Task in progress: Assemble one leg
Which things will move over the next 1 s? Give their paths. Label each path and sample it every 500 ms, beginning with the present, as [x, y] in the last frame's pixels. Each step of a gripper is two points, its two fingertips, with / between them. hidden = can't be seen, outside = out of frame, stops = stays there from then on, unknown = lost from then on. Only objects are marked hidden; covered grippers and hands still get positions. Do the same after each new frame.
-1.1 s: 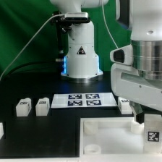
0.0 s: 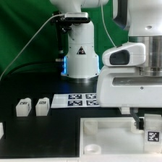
gripper: [143, 128]/outside [144, 126]/[157, 132] [148, 124]/[150, 131]

